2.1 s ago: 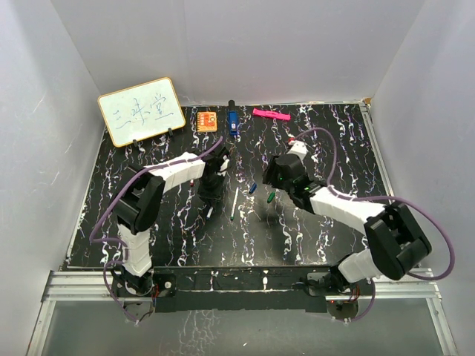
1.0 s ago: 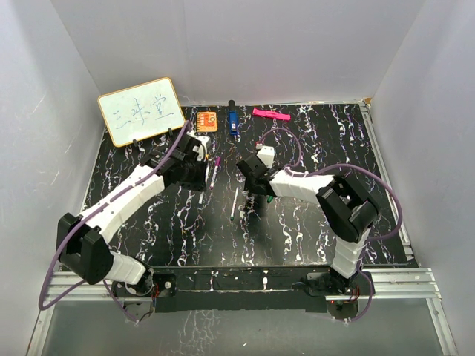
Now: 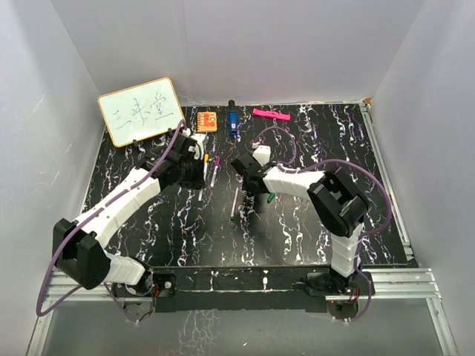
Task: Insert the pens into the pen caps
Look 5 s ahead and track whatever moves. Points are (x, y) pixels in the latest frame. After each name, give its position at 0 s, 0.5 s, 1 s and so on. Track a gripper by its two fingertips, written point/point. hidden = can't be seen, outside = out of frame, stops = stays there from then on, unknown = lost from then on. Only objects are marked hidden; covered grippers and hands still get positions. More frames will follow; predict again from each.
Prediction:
white pen with blue tip: (203, 182) (203, 182) (208, 183) (227, 190) (249, 193) (260, 193) (260, 191) (260, 189) stops
blue pen cap: hidden hidden hidden (267, 154) (264, 156) (263, 157) (263, 158) (262, 159) (261, 161) (259, 163) (257, 165)
robot's left gripper: (204, 186)/(204, 186) (203, 185)/(204, 185) (206, 187)/(207, 187) (233, 193)/(233, 193) (261, 197)/(261, 197) (261, 196)/(261, 196) (261, 195)/(262, 195) (261, 194)/(261, 194) (261, 193)/(261, 193) (260, 192)/(261, 192) (258, 189)/(259, 189)
robot's right gripper: (251, 187)/(256, 187) (254, 189)/(254, 189) (255, 186)/(256, 186) (266, 156)/(267, 156) (264, 153)/(264, 153) (264, 157)/(264, 157) (263, 158)/(264, 157) (263, 160)/(263, 159) (261, 161)/(261, 161) (261, 164)/(261, 164) (258, 167)/(258, 167)

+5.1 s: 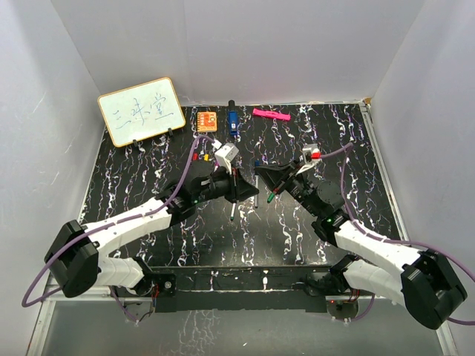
white pen with blue tip: (257, 188) (253, 185) (252, 178) (252, 153) (269, 128) hidden hidden hidden hidden hidden (265, 155)
blue pen cap: (257, 165) (255, 162) (249, 158) (240, 143) (259, 120) hidden hidden hidden hidden hidden (259, 141)
robot's left gripper: (257, 188)/(257, 188) (253, 183)/(253, 183) (251, 186)/(251, 186) (239, 156)/(239, 156) (230, 164)/(230, 164) (227, 171)/(229, 171) (226, 171)/(228, 172) (226, 172)/(228, 172) (225, 173)/(227, 173) (223, 171)/(225, 172) (217, 175)/(220, 176)
robot's right gripper: (257, 167)/(257, 167) (255, 163)/(256, 163) (248, 169)/(248, 169) (246, 193)/(246, 193) (259, 159)/(272, 158) (265, 126)/(284, 127) (264, 133)/(284, 130) (267, 128)/(287, 125) (264, 124)/(280, 122) (266, 126)/(267, 126) (263, 153)/(263, 153)

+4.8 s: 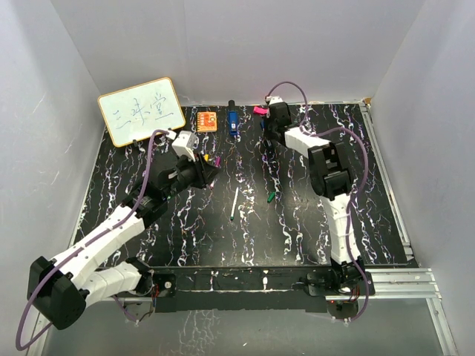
white pen with blue tip: (267, 139) (261, 170) (254, 162) (236, 154) (217, 162) hidden hidden hidden (236, 172) stops
blue pen cap: (262, 125) (255, 156) (248, 145) (231, 136) (213, 145) hidden hidden hidden (238, 159) stops
robot's left gripper: (218, 169)/(220, 169) (219, 187)/(222, 188) (227, 192)/(232, 194) (222, 185)/(227, 187) (203, 189)/(210, 191) (199, 191)/(205, 193) (199, 192)/(206, 193) (200, 192)/(207, 193) (207, 194)/(213, 195) (220, 205)/(228, 207) (227, 201)/(235, 203)
robot's right gripper: (266, 134)/(266, 134) (259, 173)/(259, 173) (251, 154)/(251, 154) (238, 154)/(238, 154) (218, 165)/(218, 165) (231, 171)/(231, 171) (236, 169)/(237, 169) (230, 167)/(244, 168) (256, 137)/(268, 141) (286, 156)/(299, 161) (293, 161)/(309, 168)

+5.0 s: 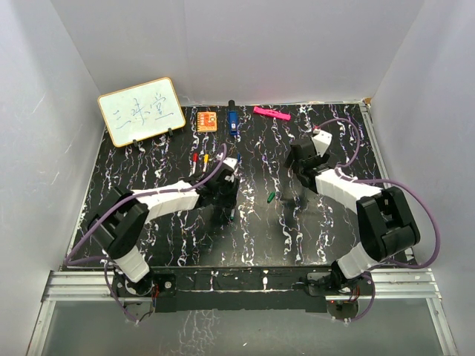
white pen with green tip: (235, 203) (233, 203) (232, 203) (228, 203) (221, 206) (213, 205) (209, 202) (205, 200) (204, 198) (216, 196) (230, 194)
green pen cap: (271, 197) (271, 197) (271, 197) (271, 197) (271, 197) hidden hidden hidden hidden hidden (258, 159)
robot's left gripper: (227, 201)/(235, 203) (228, 201)/(237, 203) (227, 200)/(235, 202) (229, 204)/(229, 204) (222, 211)/(223, 211) (214, 202)/(215, 202) (211, 201)/(211, 201) (207, 198)/(207, 198) (207, 196)/(207, 196) (213, 197)/(213, 197) (232, 193)/(232, 194)
robot's right gripper: (293, 161)/(308, 167) (294, 159)/(308, 165) (294, 158)/(306, 164) (291, 162)/(302, 167) (276, 184)/(287, 188) (271, 191)/(282, 194) (267, 194)/(277, 197) (268, 193)/(269, 193) (267, 193)/(267, 193) (260, 173)/(261, 173) (258, 156)/(259, 156)

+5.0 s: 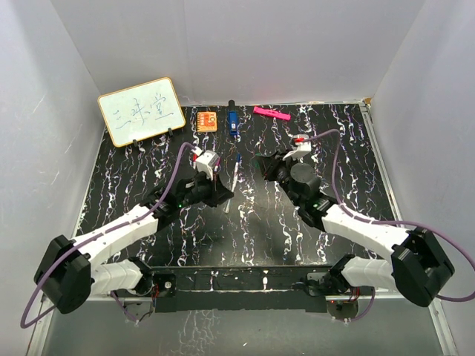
white pen with green tip: (230, 194) (241, 189) (246, 186) (246, 186) (246, 186) (246, 186) (246, 185) (246, 183) (246, 180) (243, 178) (241, 176)
green pen cap: (258, 159) (253, 157) (251, 156) (249, 156) (249, 157) (248, 159) (248, 160) (247, 162) (247, 160) (244, 159) (242, 157)
robot's left gripper: (233, 193)/(233, 193) (245, 188)/(245, 188) (247, 186)/(247, 186) (247, 187)/(247, 187) (247, 187)/(247, 187) (247, 187)/(247, 187) (247, 186)/(247, 186) (247, 182)/(247, 182) (247, 178)/(247, 178) (242, 174)/(242, 174) (240, 171)/(240, 171)
robot's right gripper: (258, 156)/(258, 156) (254, 154)/(254, 154) (252, 152)/(253, 152) (251, 153)/(251, 153) (250, 154)/(250, 154) (250, 154)/(250, 154) (250, 156)/(251, 156) (248, 159)/(248, 159) (248, 158)/(248, 158) (244, 158)/(244, 157) (241, 157)/(242, 157)

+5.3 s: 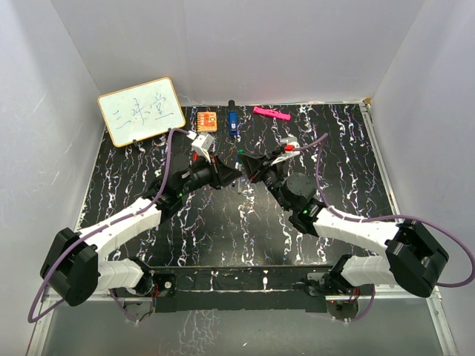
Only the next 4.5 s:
white pen with green tip: (240, 174) (226, 165) (226, 170) (226, 167) (225, 169) (224, 172) stops
green pen cap: (240, 156) (223, 146) (225, 153) (227, 151) (229, 154) hidden hidden hidden hidden (226, 159)
robot's left gripper: (239, 170)/(239, 170) (227, 163)/(227, 163) (229, 172)/(230, 172) (228, 166)/(228, 166) (225, 168)/(226, 168) (223, 170)/(228, 170) (221, 168)/(227, 169) (201, 138)/(212, 138) (133, 155)/(157, 146) (126, 163)/(149, 152)
robot's right gripper: (240, 155)/(241, 155) (230, 152)/(242, 149) (246, 137)/(273, 138) (256, 153)/(284, 155) (257, 156)/(284, 159) (255, 158)/(282, 160) (255, 158)/(282, 161) (279, 150)/(304, 157) (327, 141)/(348, 156) (338, 146)/(357, 164)

